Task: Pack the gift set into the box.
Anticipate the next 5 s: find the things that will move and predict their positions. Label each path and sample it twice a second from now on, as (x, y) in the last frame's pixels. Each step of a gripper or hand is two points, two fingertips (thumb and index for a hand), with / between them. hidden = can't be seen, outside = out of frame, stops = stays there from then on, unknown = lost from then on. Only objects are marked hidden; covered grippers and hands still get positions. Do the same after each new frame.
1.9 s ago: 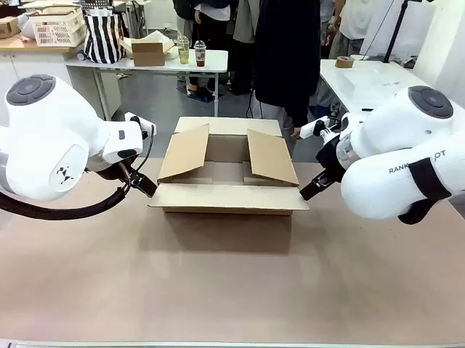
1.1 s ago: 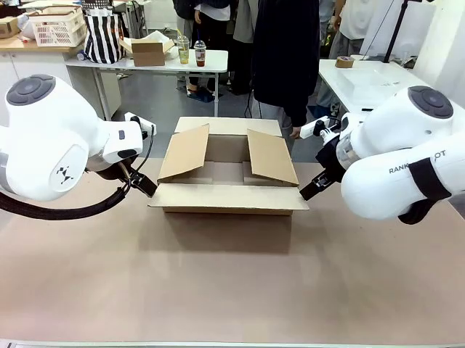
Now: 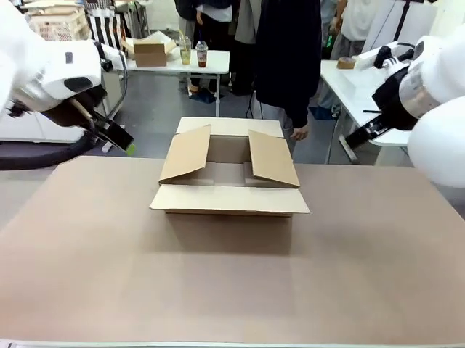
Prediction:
black and yellow highlighter: (376, 111) (376, 111) hidden (376, 111) (376, 111) (376, 111) (380, 103) (376, 60) (358, 74) (351, 80) (352, 83)
hand on the left: (307, 134)/(299, 140) (307, 133)/(299, 139) (310, 133)/(301, 139) (312, 133)/(304, 139) (333, 116)/(332, 119) (360, 104)/(367, 104) (375, 104)/(382, 104) (377, 64)/(381, 59) (360, 76)/(365, 74) (378, 84)/(385, 84) (420, 91)/(429, 91)
robot's left gripper: (129, 152)/(99, 134) (138, 142)/(111, 122) (153, 126)/(133, 109) (76, 68)/(82, 80) (62, 76)/(62, 93) (54, 70)/(58, 88) (111, 72)/(95, 84) (195, 106)/(160, 98) (209, 129)/(176, 120) (205, 124)/(173, 117) (220, 152)/(191, 145)
robot's right gripper: (379, 127)/(347, 144) (369, 122)/(334, 143) (352, 126)/(319, 137) (384, 102)/(376, 73) (405, 100)/(408, 61) stops

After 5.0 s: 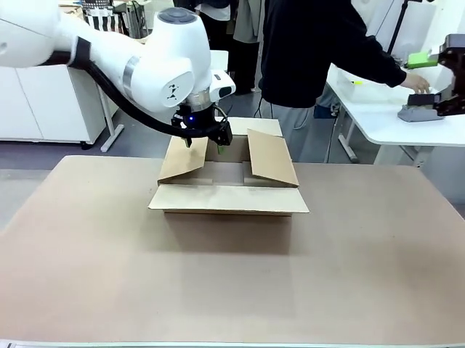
small white rectangular case: (419, 96) (416, 94) (387, 85) (369, 80) (370, 81) (370, 82) (370, 82) (371, 82) (371, 82) (371, 82) hidden
hand on the left: (420, 91)/(429, 91) (414, 93)/(422, 92) (386, 85)/(394, 83) (371, 78)/(377, 78) (375, 77)/(380, 80) (380, 79)/(387, 83) (386, 81)/(393, 85) (385, 78)/(392, 80) (379, 71)/(386, 70) (378, 72)/(385, 69) (393, 100)/(402, 103)
robot's left gripper: (220, 152)/(191, 145) (214, 151)/(184, 143) (210, 155)/(179, 147) (196, 143)/(164, 134) (178, 134)/(144, 125) (169, 129)/(134, 125) (147, 131)/(111, 131) (142, 138)/(113, 143) (134, 141)/(110, 151) stops
robot's right gripper: (406, 101)/(407, 62) (406, 101)/(407, 62) (406, 101)/(407, 62) (406, 101)/(407, 62) (406, 101)/(407, 62) (406, 101)/(407, 62) (407, 101)/(408, 62) (407, 101)/(408, 62) (407, 101)/(408, 62) (407, 101)/(408, 62) (364, 91)/(347, 57)

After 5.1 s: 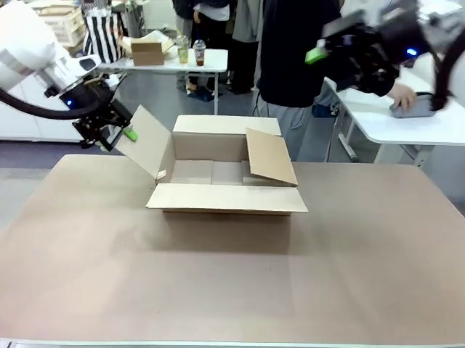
white plastic basket: (361, 82) (361, 82) (361, 82) (361, 82) hidden hidden hidden hidden (356, 82) (337, 84) (305, 86)
hand on the left: (396, 106)/(405, 110) outside outside outside outside outside (309, 121)/(301, 125) outside (359, 88)/(363, 96) (332, 87)/(334, 95) (286, 84)/(286, 92)
hand on the right: outside outside outside outside outside outside outside outside (348, 67)/(354, 70) (337, 69)/(343, 72) (319, 73)/(325, 76)
robot's right gripper: (336, 89)/(311, 61) (310, 91)/(278, 69) (310, 91)/(278, 69) (293, 99)/(257, 87) (284, 128)/(249, 126) (265, 145)/(233, 152) (272, 146)/(243, 157) (286, 141)/(257, 153) (318, 122)/(284, 133) (342, 138)/(307, 139) (334, 160)/(304, 151)

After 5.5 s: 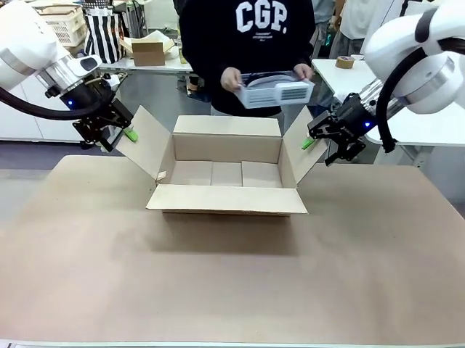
white plastic basket: (273, 89) (253, 87) (235, 93) (231, 133) (228, 165) stops
gray zippered pouch: (271, 86) (250, 81) (232, 86) (228, 131) (225, 167) stops
small white rectangular case: (293, 92) (274, 90) (258, 97) (254, 142) (251, 178) stops
hand on the left: (240, 81)/(238, 90) (213, 75)/(207, 83) (191, 79)/(182, 86) (186, 124)/(178, 129) (183, 160)/(175, 163) (182, 155)/(175, 158) (172, 123)/(169, 130) outside outside outside outside
hand on the right: (302, 76)/(307, 80) (291, 73)/(298, 80) (283, 79)/(289, 88) (279, 122)/(286, 129) (275, 157)/(283, 163) (275, 160)/(283, 167) outside outside outside outside outside

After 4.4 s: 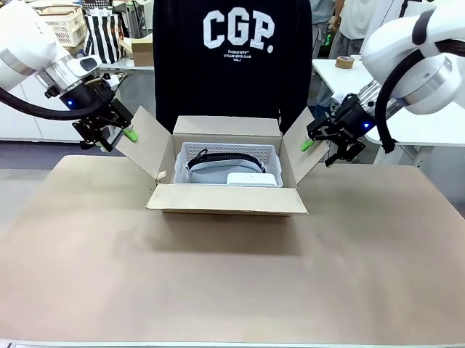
hand on the left: outside outside outside outside (153, 120)/(153, 132) (167, 131)/(163, 139) (178, 136)/(173, 144) (176, 127)/(177, 142) (191, 141)/(183, 150) (211, 162)/(202, 175) (219, 173)/(214, 190)
hand on the right: outside outside (289, 156)/(293, 162) (291, 154)/(294, 161) (325, 123)/(329, 133) (296, 134)/(302, 142) (275, 141)/(279, 148) (279, 131)/(277, 146) (261, 139)/(279, 151) (228, 135)/(233, 148) (227, 136)/(233, 149)
robot's left gripper: (135, 141)/(111, 150) (135, 141)/(111, 150) (116, 106)/(100, 121) (36, 134)/(52, 150) (41, 125)/(58, 145) (36, 127)/(54, 146) stops
robot's right gripper: (326, 166)/(302, 150) (326, 166)/(302, 150) (348, 136)/(330, 111) (420, 130)/(444, 77) (413, 133)/(435, 82) stops

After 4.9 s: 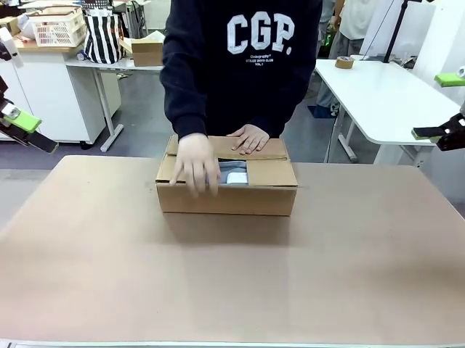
brown cardboard box: (226, 175) (226, 175) (226, 175) (230, 188) (230, 195) (227, 200) (226, 206) stops
hand on the left: (219, 176)/(214, 194) (220, 159)/(214, 175) (225, 157)/(216, 166) (219, 160)/(191, 172) (215, 152)/(183, 164) (211, 142)/(185, 153) (209, 148)/(181, 161) stops
hand on the right: (227, 136)/(233, 149) (227, 136)/(233, 149) (211, 121)/(211, 128) (246, 149)/(256, 154) (261, 154)/(275, 162) (261, 148)/(275, 162) (259, 153)/(275, 170) stops
robot's left gripper: (37, 128)/(54, 147) (37, 128)/(54, 147) (37, 128)/(54, 147) (37, 128)/(54, 147) (37, 128)/(54, 147) (37, 128)/(54, 147) (37, 128)/(54, 147) (37, 128)/(54, 147) (45, 131)/(62, 146) (108, 156)/(117, 138) (144, 157)/(142, 131)
robot's right gripper: (415, 132)/(437, 81) (415, 132)/(437, 81) (415, 132)/(437, 81) (415, 132)/(437, 81) (415, 132)/(437, 81) (415, 132)/(437, 81) (415, 132)/(437, 81) (415, 132)/(437, 81) (411, 133)/(430, 83) (337, 132)/(335, 119) (315, 130)/(305, 134)

